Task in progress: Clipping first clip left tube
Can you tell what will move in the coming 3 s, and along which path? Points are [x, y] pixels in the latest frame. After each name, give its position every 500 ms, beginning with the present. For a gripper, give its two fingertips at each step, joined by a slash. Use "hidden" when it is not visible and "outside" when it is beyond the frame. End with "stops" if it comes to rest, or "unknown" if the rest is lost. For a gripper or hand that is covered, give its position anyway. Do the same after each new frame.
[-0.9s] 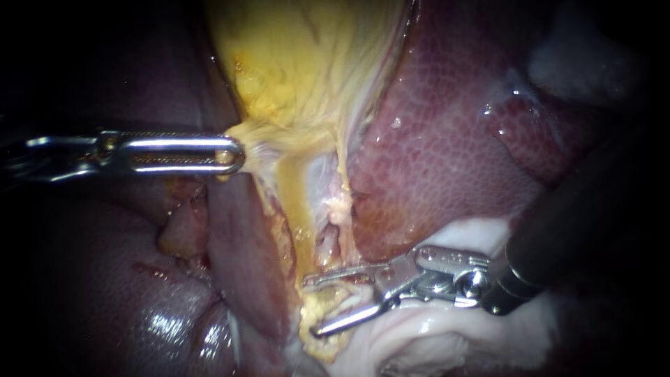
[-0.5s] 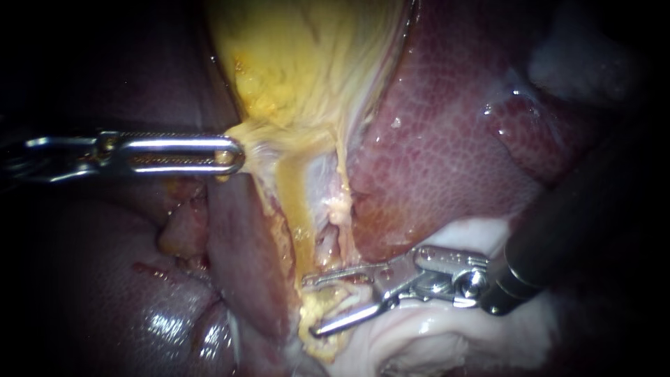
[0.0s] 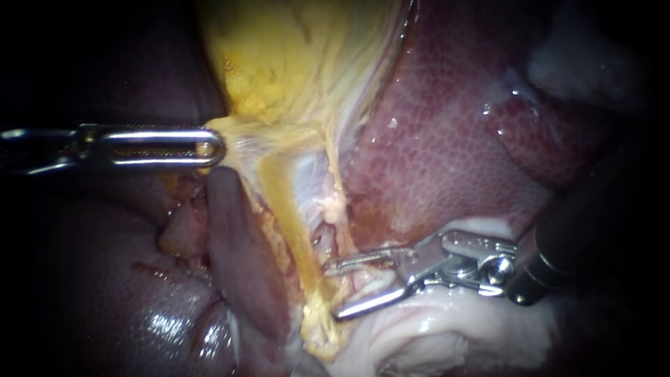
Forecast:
white surgical clip: [367, 283] [360, 268] [350, 272] [339, 277] [322, 289] [313, 318] [311, 315]
right gripper: [325, 268]/[335, 315] [320, 254]/[331, 299] [309, 260]/[320, 306] [298, 266]/[310, 313] [277, 279]/[295, 327] [271, 312]/[291, 353] [270, 308]/[287, 346]

